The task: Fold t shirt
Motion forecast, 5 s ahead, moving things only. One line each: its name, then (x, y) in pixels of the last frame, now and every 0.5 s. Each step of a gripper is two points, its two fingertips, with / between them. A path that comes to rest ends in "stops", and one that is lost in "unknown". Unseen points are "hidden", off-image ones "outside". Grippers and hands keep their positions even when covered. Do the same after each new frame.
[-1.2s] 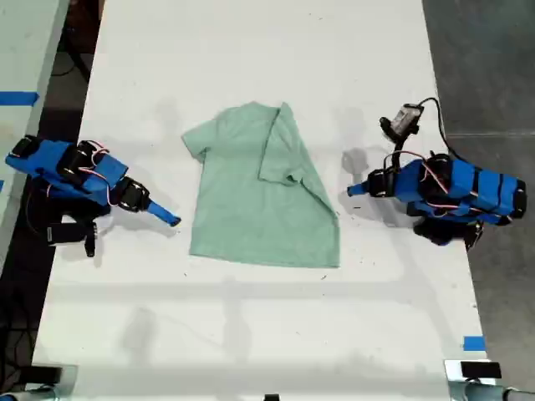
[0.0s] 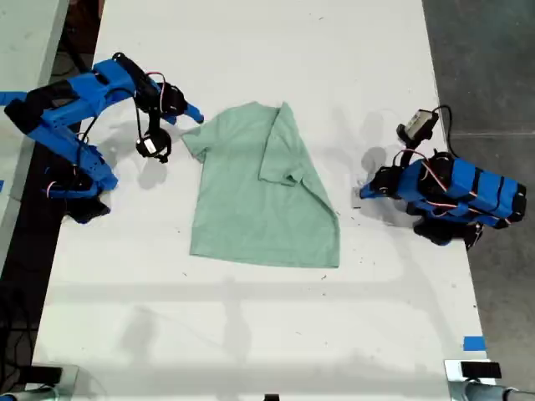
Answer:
left gripper: (201, 120)/(174, 123) (194, 128)/(181, 130) (209, 141)/(206, 142) (246, 147)/(237, 148) (227, 126)/(217, 130) (191, 173)/(187, 177) (185, 187)/(181, 191) stops

